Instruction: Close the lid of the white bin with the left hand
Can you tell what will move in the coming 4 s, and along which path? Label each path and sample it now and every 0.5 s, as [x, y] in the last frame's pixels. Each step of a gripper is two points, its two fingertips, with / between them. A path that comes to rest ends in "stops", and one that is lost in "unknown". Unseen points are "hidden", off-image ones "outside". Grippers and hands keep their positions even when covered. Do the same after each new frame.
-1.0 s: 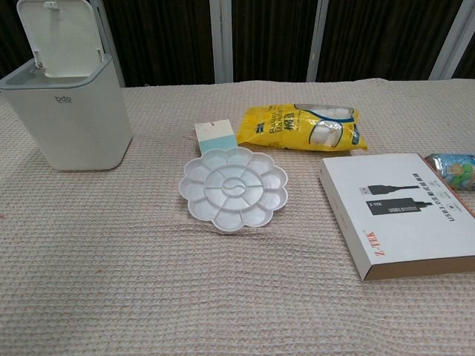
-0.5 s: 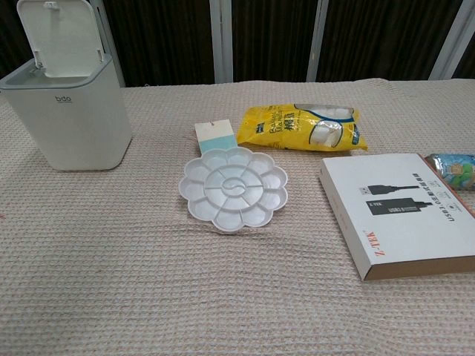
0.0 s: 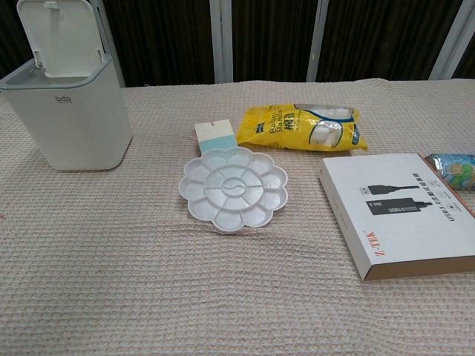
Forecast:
white bin lid: [62, 37] [62, 37] [62, 37] [62, 37] [59, 37] [54, 41] [51, 52] [54, 66] [57, 71]
left gripper: outside outside outside [59, 18]/[62, 16] [53, 16]/[56, 14] [43, 19]/[46, 18] [42, 41]/[45, 40] [47, 69]/[50, 68] [49, 80]/[52, 78]

